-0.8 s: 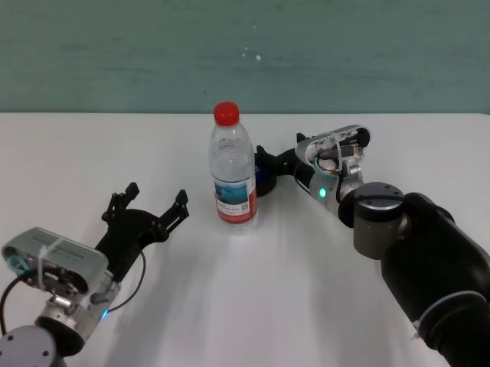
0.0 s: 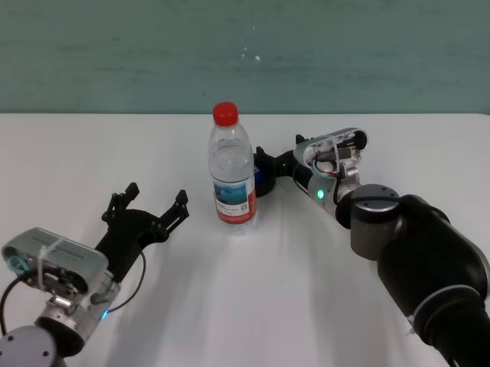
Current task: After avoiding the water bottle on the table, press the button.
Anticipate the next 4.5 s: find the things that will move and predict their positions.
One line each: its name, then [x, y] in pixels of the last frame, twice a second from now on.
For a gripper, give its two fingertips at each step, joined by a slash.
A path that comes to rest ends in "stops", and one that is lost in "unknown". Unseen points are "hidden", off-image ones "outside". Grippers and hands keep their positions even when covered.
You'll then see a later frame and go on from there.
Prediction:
robot's right gripper: [255, 150]/[292, 139] [258, 147]/[297, 138] [269, 141]/[309, 131] [280, 138]/[321, 128] [286, 143]/[328, 133] [291, 149]/[334, 140] [293, 155]/[338, 146] [292, 165]/[338, 155] [295, 175]/[341, 166] [295, 177]/[341, 169]

